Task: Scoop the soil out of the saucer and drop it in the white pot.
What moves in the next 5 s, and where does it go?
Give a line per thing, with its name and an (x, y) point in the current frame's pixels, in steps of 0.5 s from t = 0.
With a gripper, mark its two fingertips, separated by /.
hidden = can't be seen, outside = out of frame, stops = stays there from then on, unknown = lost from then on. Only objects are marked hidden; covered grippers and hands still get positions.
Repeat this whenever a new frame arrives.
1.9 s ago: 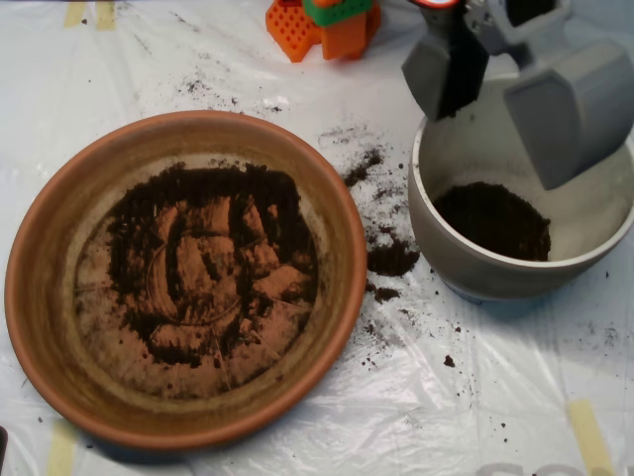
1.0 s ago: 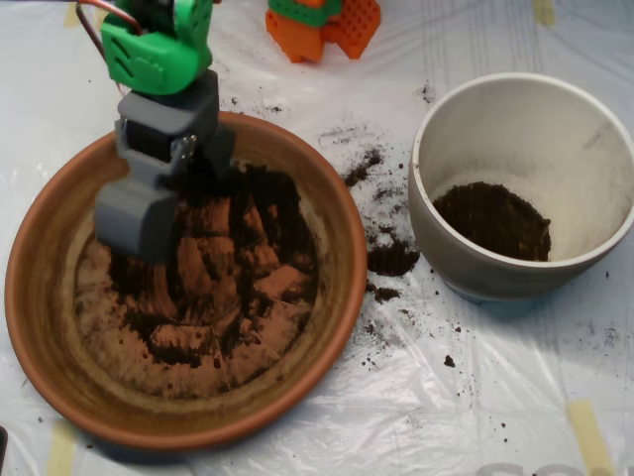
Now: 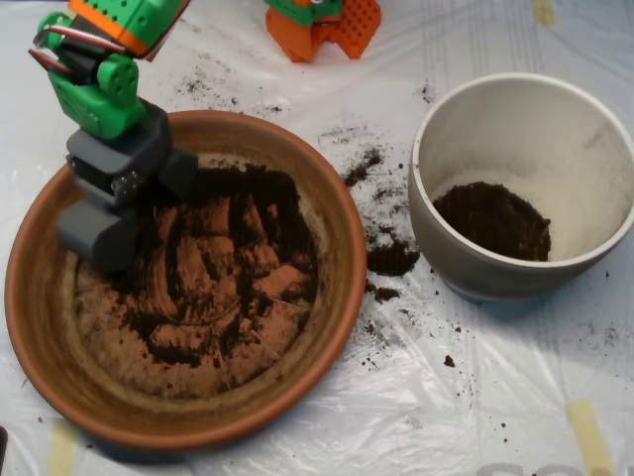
gripper: (146, 213)/(100, 255) (144, 200)/(123, 217) (164, 204)/(146, 219) (189, 206)/(188, 207) (237, 213)/(237, 214) (307, 183)/(307, 183) (408, 134)/(408, 134) (521, 128)/(522, 129) (507, 137)/(577, 168) (488, 123)/(594, 178) (299, 183)/(290, 266)

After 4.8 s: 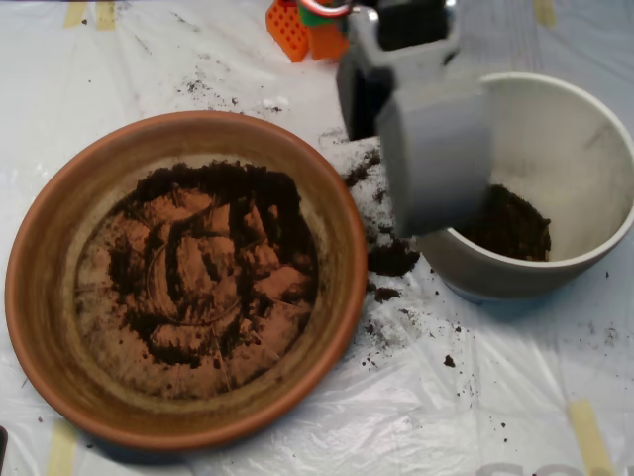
gripper: (386, 148)/(425, 218) (244, 221)/(211, 315) (229, 232)/(197, 349) (213, 245)/(181, 369) (205, 263)/(178, 361) (202, 265)/(178, 360) (217, 251)/(185, 344) (212, 252)/(177, 351) (236, 236)/(214, 330) (243, 230)/(233, 278) (245, 224)/(242, 247)

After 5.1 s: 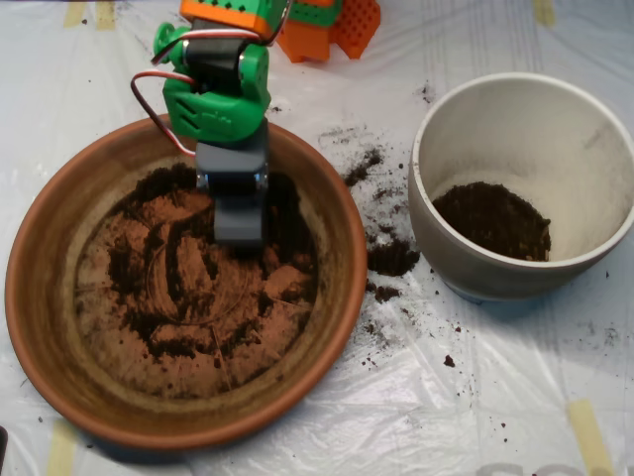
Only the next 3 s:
gripper: (245, 218)/(243, 233) (265, 206)/(265, 206) (317, 182)/(317, 182) (480, 123)/(484, 125) (479, 135)/(555, 170) (454, 41)/(518, 31) (397, 71)/(438, 63)

